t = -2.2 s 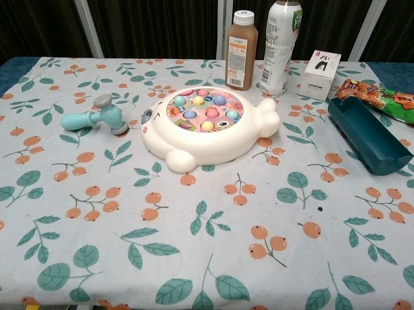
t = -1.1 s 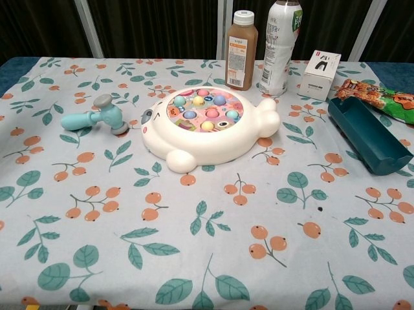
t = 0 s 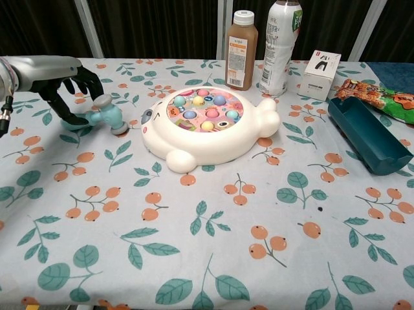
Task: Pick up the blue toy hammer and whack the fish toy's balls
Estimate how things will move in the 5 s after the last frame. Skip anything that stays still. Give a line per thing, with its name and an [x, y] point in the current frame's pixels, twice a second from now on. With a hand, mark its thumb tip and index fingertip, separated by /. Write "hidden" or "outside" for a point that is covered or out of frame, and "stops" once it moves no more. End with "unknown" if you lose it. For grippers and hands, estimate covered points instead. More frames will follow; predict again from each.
blue toy hammer: [98, 117] [98, 117] [98, 117] [98, 117] [98, 117] [99, 109] [100, 98] [142, 79] [163, 86] [171, 88] [188, 91]
five-fingered robot hand: [87, 122]/[102, 98] [92, 127]/[104, 100] [95, 125]/[105, 101] [99, 124]/[107, 103] [101, 123]/[107, 106] [103, 114]/[110, 99] [105, 104]/[113, 90] [147, 84]/[152, 70] [168, 92]/[178, 76] [176, 94]/[187, 78] [193, 97]/[204, 81]

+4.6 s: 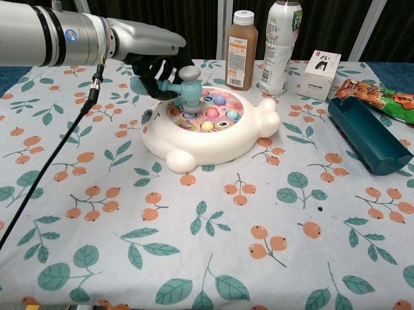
blue toy hammer: [172, 88] [191, 92] [198, 86] [206, 92] [197, 91] [188, 80] [157, 78] [106, 94] [103, 118] stops
five-fingered robot hand: [177, 94]/[188, 78] [197, 98]/[208, 82] [203, 93]/[215, 77] [211, 100]/[223, 83] [203, 98]/[215, 82] [195, 88]/[205, 71] [163, 85]/[172, 68] [112, 100]/[120, 84] [109, 124]/[119, 106] [109, 130]/[121, 109] [109, 130]/[126, 106]

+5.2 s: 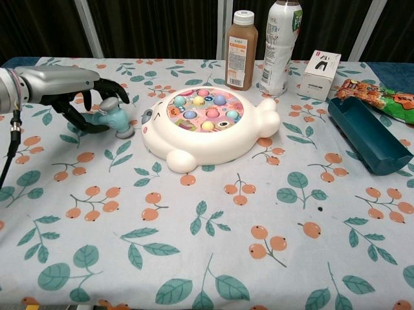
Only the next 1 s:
robot's left hand: [119, 114] [38, 41] outside

